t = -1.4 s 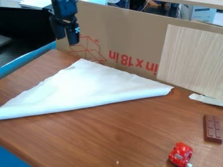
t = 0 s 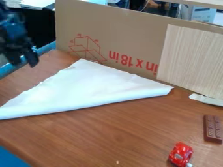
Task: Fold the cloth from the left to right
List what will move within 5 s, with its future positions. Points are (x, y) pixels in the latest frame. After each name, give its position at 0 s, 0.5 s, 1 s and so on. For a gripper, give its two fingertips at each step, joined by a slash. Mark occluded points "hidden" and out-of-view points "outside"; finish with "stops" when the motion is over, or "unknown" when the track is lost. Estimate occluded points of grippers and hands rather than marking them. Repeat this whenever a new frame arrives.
white cloth: (83, 89) (83, 89) (83, 89) (83, 89) (83, 89) (83, 89) (82, 90) (79, 89) (71, 88) (70, 89) (74, 89)
black robot gripper: (16, 65)/(33, 66) outside outside outside outside (0, 118)/(1, 119) (0, 118)/(0, 118) outside outside outside (15, 83)/(18, 82)

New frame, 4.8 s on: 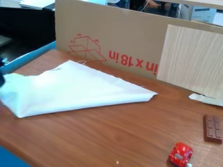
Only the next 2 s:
white cloth: (69, 89) (81, 90) (95, 90) (103, 88) (112, 87)
black robot gripper: (0, 87)/(1, 86) (40, 77)/(45, 76) (91, 71)/(95, 70) (114, 66)/(118, 64) (136, 61)/(141, 59)

